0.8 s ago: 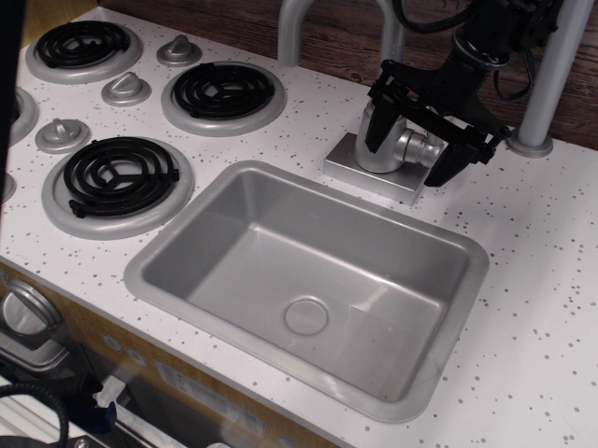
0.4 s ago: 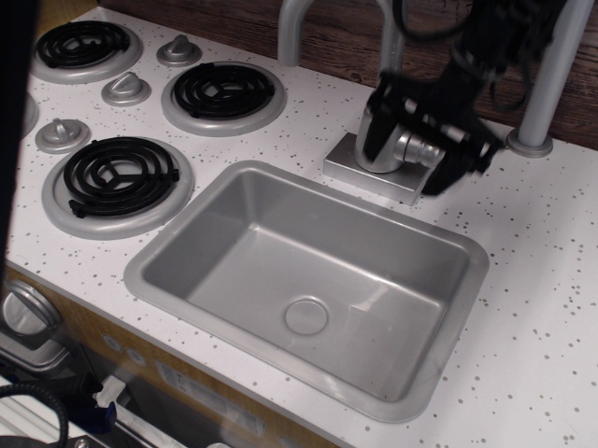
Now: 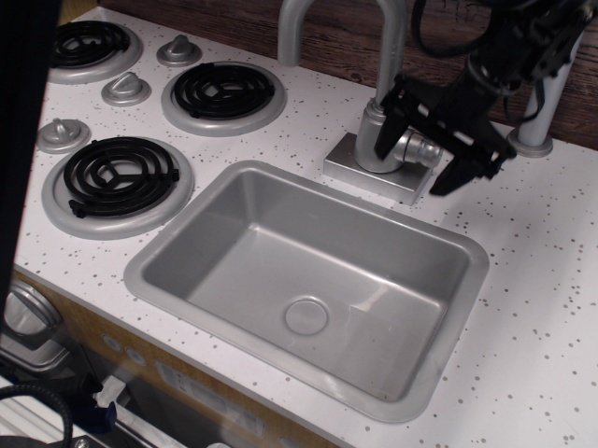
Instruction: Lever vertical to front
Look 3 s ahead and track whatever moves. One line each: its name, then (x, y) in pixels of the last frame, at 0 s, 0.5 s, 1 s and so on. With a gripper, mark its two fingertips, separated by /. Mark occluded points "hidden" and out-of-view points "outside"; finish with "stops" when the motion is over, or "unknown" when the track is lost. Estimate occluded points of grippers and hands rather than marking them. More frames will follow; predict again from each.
silver faucet lever: (437, 127) (437, 127) (436, 130) (431, 139) (427, 147) (420, 164) (416, 177)
black robot gripper: (380, 158)/(434, 193) (400, 117)/(452, 155) (411, 102)/(459, 137) (407, 123)/(448, 151) (403, 145)/(437, 164) (395, 174)/(427, 190) (377, 190)/(421, 212)

